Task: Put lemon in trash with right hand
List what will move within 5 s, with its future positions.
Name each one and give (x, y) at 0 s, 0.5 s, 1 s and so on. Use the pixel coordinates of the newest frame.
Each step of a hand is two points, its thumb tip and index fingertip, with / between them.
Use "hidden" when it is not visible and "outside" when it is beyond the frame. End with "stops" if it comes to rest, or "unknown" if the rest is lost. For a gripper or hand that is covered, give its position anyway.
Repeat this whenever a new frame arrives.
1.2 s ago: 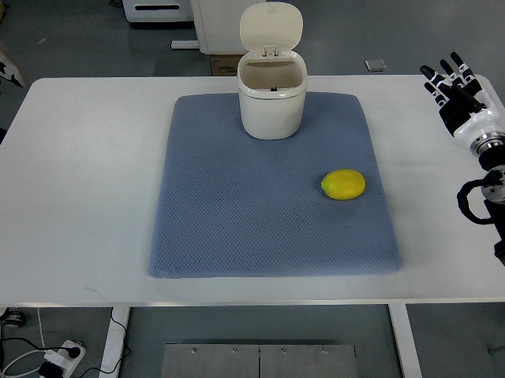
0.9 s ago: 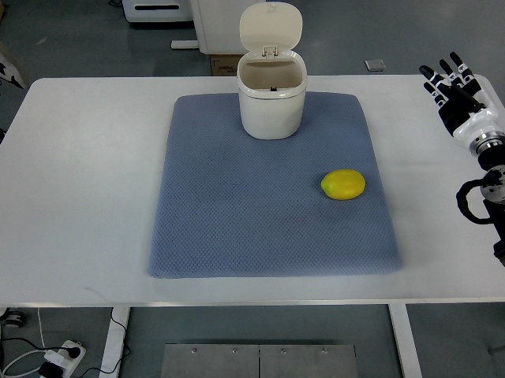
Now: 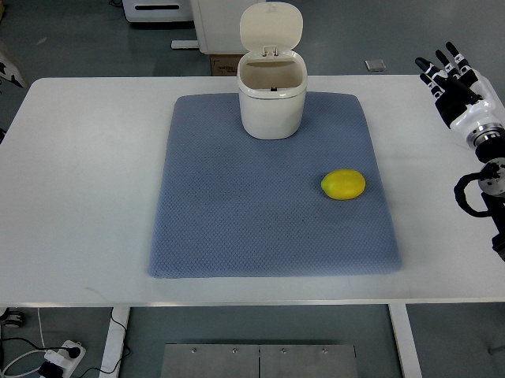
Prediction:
yellow lemon: (343, 184) (343, 184) (343, 184) (343, 184) (343, 184) (343, 184) (343, 184) (343, 184) (343, 184) (343, 179) (347, 157)
right black-and-white robot hand: (436, 79)/(449, 44) (436, 76)/(450, 42) (431, 76)/(443, 42) (431, 70)/(441, 32) (418, 91)/(422, 42) (384, 132)/(386, 75) (346, 176)/(349, 112) (339, 197)/(339, 133) (337, 200)/(335, 143) (341, 194)/(337, 153) (347, 172)/(342, 140)

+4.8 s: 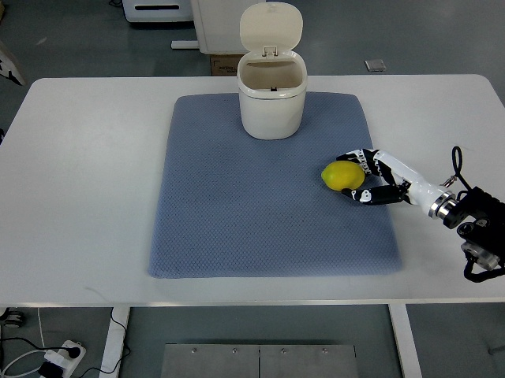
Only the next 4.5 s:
yellow lemon: (343, 176) (352, 133) (349, 73) (319, 61) (289, 49) (294, 53) (294, 55) hidden hidden hidden
right black-and-white robot hand: (343, 191)/(338, 158) (352, 148)/(348, 115) (346, 87)/(344, 56) (316, 75)/(315, 43) (285, 64)/(285, 31) (289, 68)/(289, 35) (290, 71)/(288, 37) (286, 86)/(294, 26) (318, 86)/(328, 24) (355, 62)/(385, 19)

